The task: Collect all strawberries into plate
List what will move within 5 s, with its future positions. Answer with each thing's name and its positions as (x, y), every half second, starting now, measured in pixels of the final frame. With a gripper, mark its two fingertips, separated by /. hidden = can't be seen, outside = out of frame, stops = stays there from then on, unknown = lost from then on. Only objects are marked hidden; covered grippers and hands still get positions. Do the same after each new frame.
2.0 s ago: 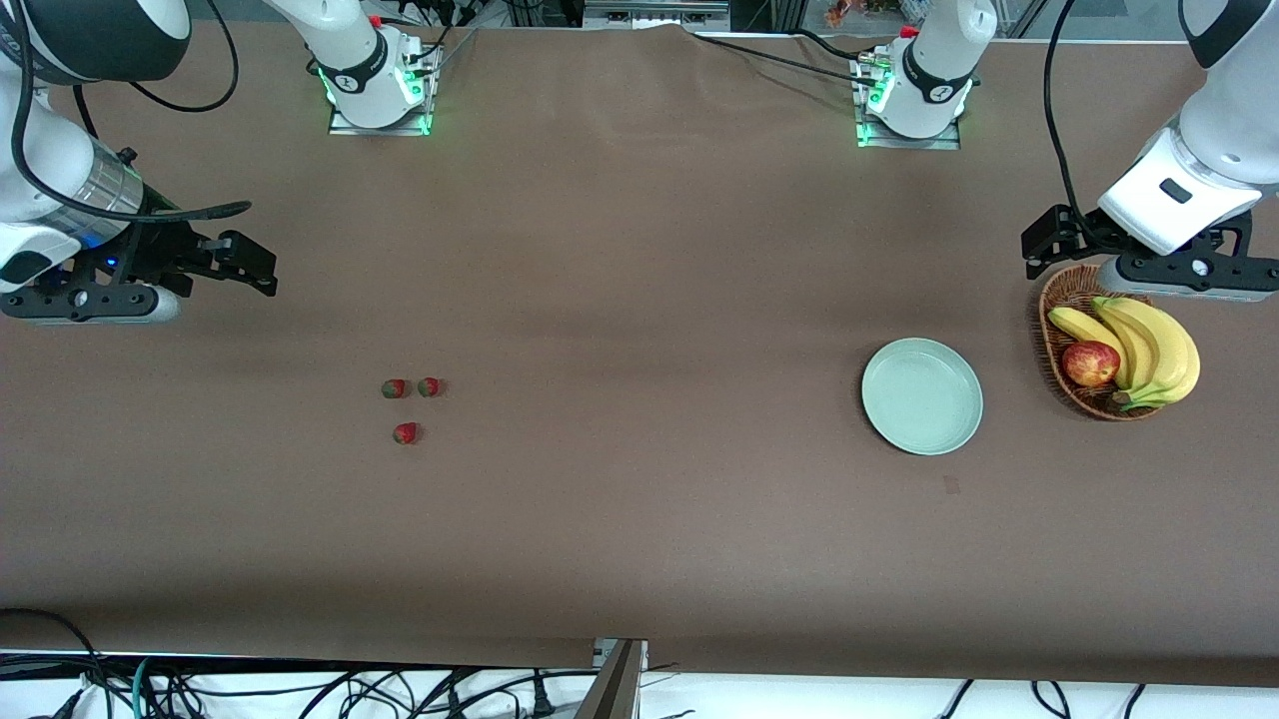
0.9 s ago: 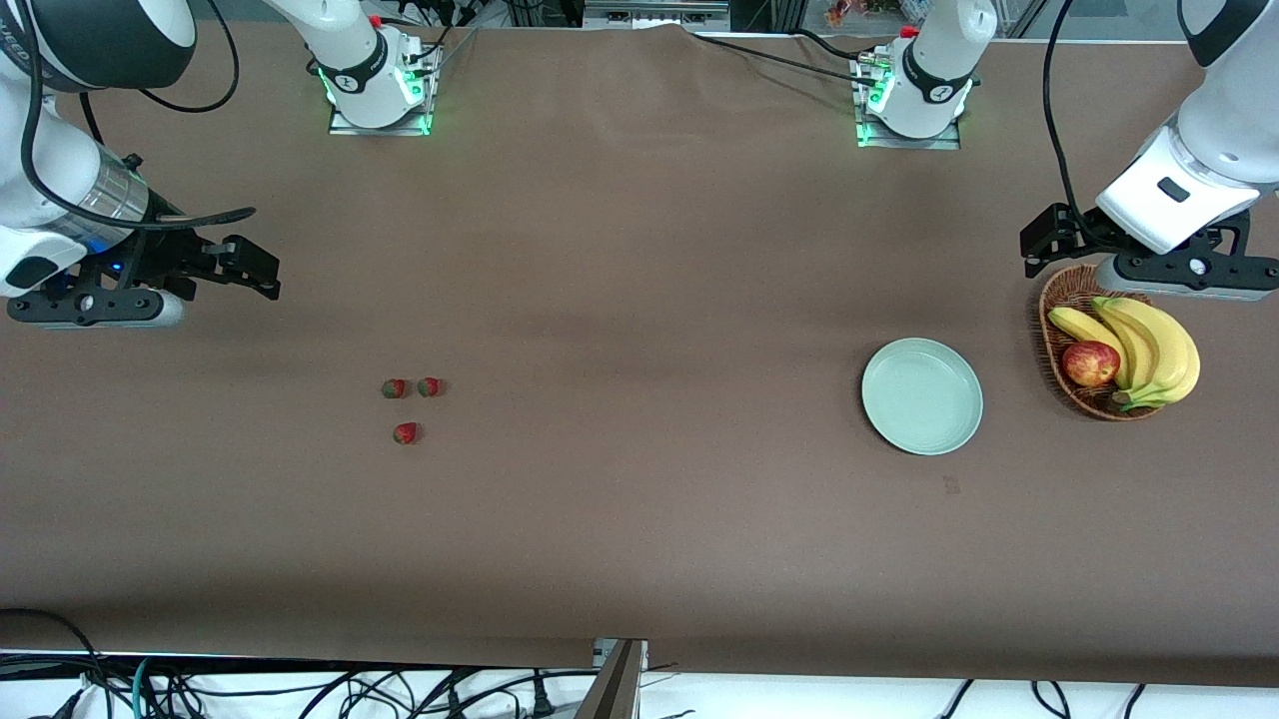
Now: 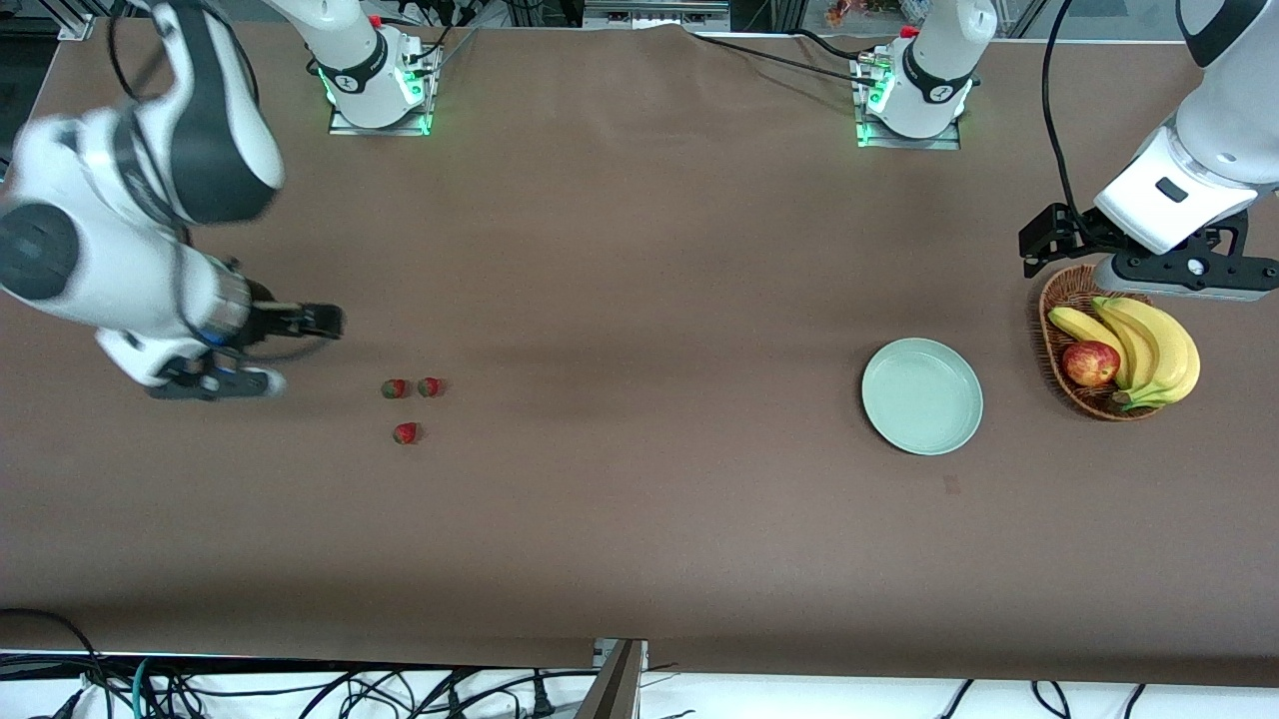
red strawberry: (430, 387) (430, 387) (430, 387) (430, 387) hidden hidden hidden hidden hidden (709, 382) (712, 377)
robot's left gripper: (1029, 270)/(1114, 277) (1023, 272)/(1106, 280) (1020, 272)/(1102, 279) (1022, 272)/(1104, 280) (1022, 272)/(1105, 280) (1013, 270)/(1096, 279) (1011, 269)/(1094, 278) (1013, 269)/(1096, 278) (1006, 270)/(1086, 278) (942, 316)/(1010, 326) (836, 337)/(895, 353)
robot's right gripper: (269, 336)/(336, 334) (380, 374)/(435, 373) (401, 375)/(449, 377) (409, 381)/(449, 383) (421, 386)/(447, 387) (444, 393)/(462, 395) (569, 376)/(586, 381) (699, 359)/(715, 366) (709, 352)/(724, 359) (667, 352)/(703, 370) (549, 381)/(604, 399)

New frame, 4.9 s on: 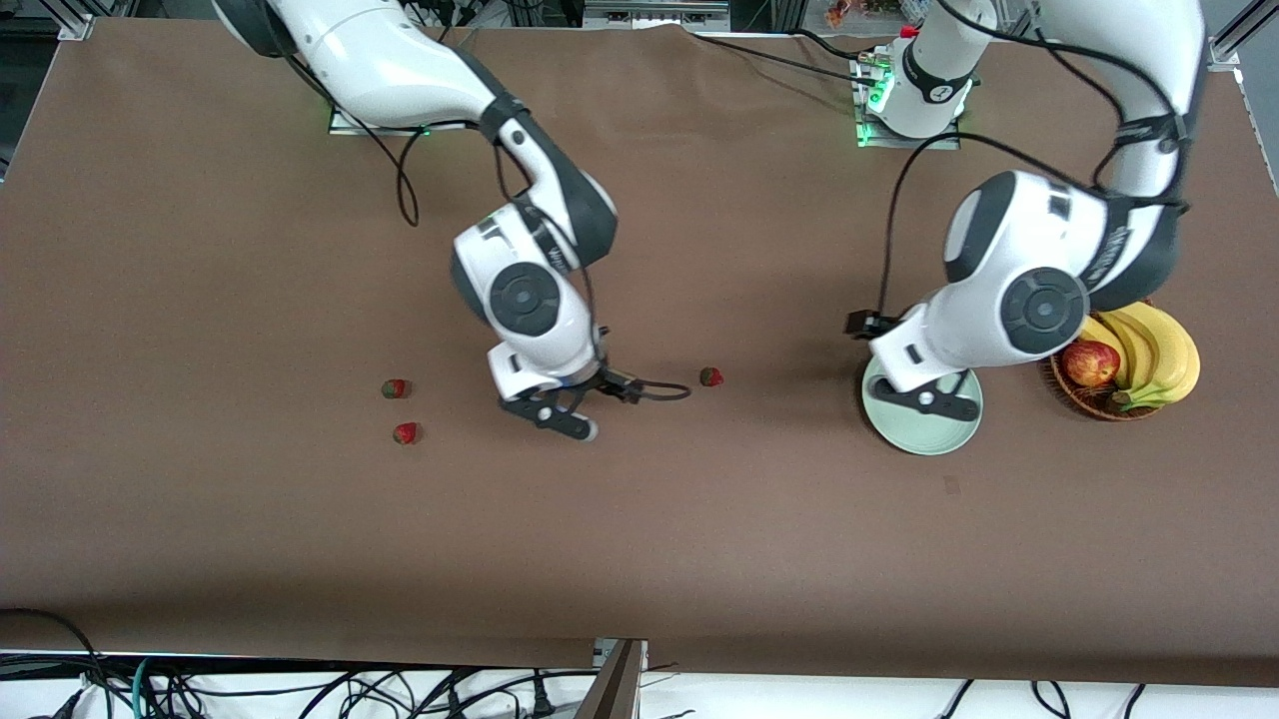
red strawberry: (712, 377) (712, 377) hidden hidden hidden hidden hidden hidden hidden hidden (941, 419)
red strawberry: (406, 433) hidden hidden hidden hidden hidden hidden hidden (695, 364) (677, 401) (672, 413)
robot's left gripper: (855, 333)/(915, 349) (743, 361)/(799, 373) (699, 376)/(753, 385) (686, 376)/(738, 382) (696, 383)/(730, 387) (700, 381)/(721, 384) (762, 370)/(785, 372) (896, 381)/(919, 388) (946, 415)/(967, 425) (925, 407)/(953, 421) (878, 401)/(929, 426)
robot's right gripper: (567, 377)/(620, 396) (441, 413)/(501, 415) (359, 449)/(415, 442) (375, 442)/(425, 437) (389, 435)/(423, 431) (399, 434)/(418, 432) (448, 422)/(467, 422) (591, 378)/(609, 382) (690, 351)/(708, 356) (625, 376)/(675, 389) (439, 422)/(496, 422)

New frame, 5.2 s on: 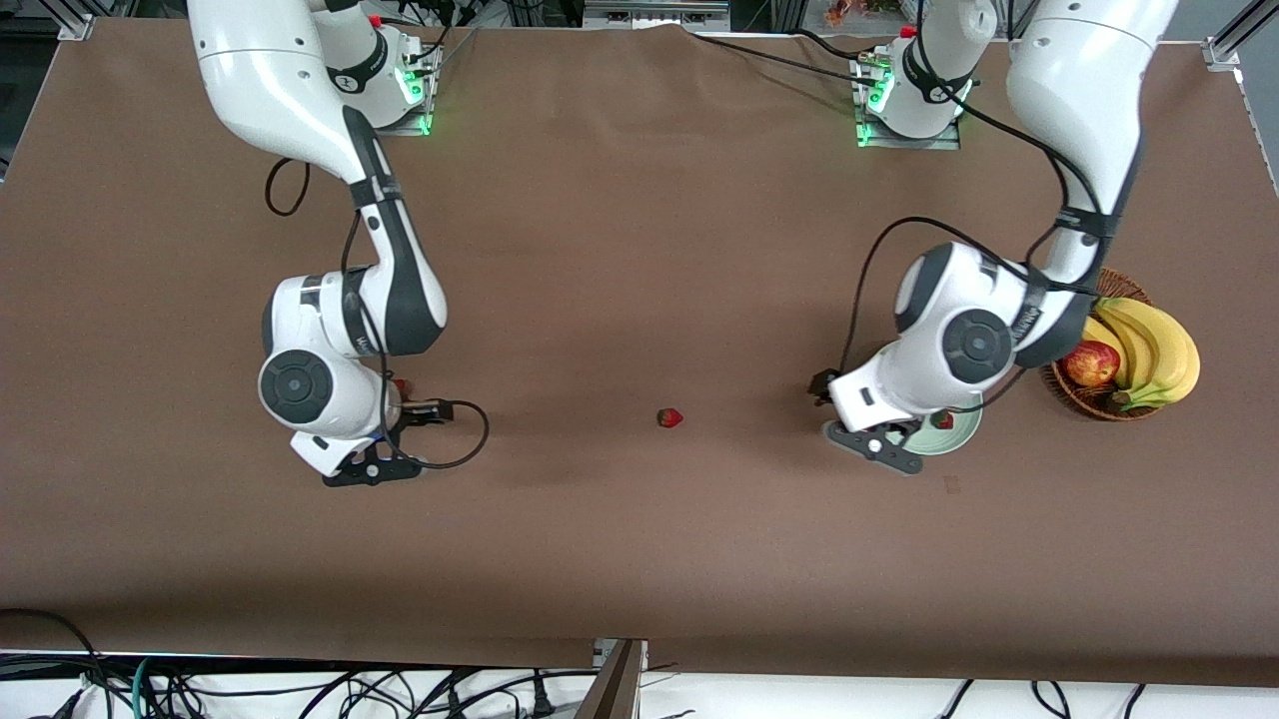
red strawberry: (669, 417) (669, 417) hidden hidden hidden hidden hidden hidden (943, 373) stops
red strawberry: (396, 387) (396, 387) hidden hidden hidden hidden hidden hidden (699, 362) hidden hidden
robot's left gripper: (823, 401)/(876, 424) (710, 426)/(760, 453) (642, 413)/(686, 442) (655, 422)/(687, 441) (679, 421)/(696, 432) (800, 371)/(820, 381) (897, 377)/(915, 389) (887, 375)/(933, 405) (827, 347)/(878, 370) (702, 347)/(754, 357) (681, 363)/(730, 368)
robot's right gripper: (383, 425)/(440, 419) (360, 408)/(412, 402) (368, 398)/(408, 394) (380, 395)/(405, 393) (393, 396)/(411, 394) (477, 392)/(495, 393) (622, 372)/(637, 379) (686, 361)/(713, 377) (597, 378)/(646, 402) (419, 336)/(483, 354) (301, 267)/(371, 276)

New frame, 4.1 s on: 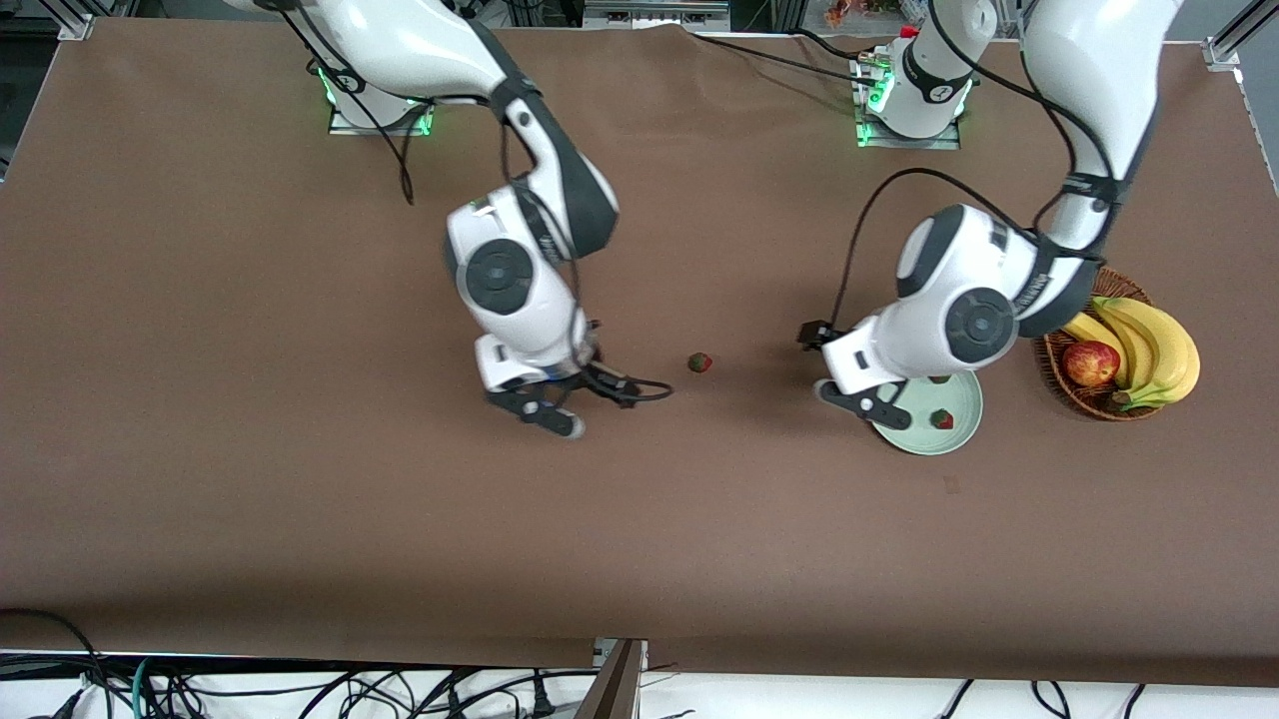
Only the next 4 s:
red strawberry: (699, 362) hidden hidden hidden hidden hidden hidden hidden (893, 397)
robot's left gripper: (809, 345)/(861, 366) (690, 350)/(743, 359) (682, 364)/(729, 369) (696, 372)/(714, 373) (726, 379)/(744, 379) (854, 387)/(874, 392) (902, 393)/(919, 403) (882, 389)/(912, 409) (909, 364)/(967, 395)
robot's right gripper: (571, 379)/(624, 402) (398, 323)/(464, 340) (290, 264)/(361, 271) (220, 260)/(294, 261) (206, 257)/(283, 255) (203, 258)/(281, 255) (198, 256)/(276, 252) (192, 257)/(271, 253) (176, 260)/(255, 255)

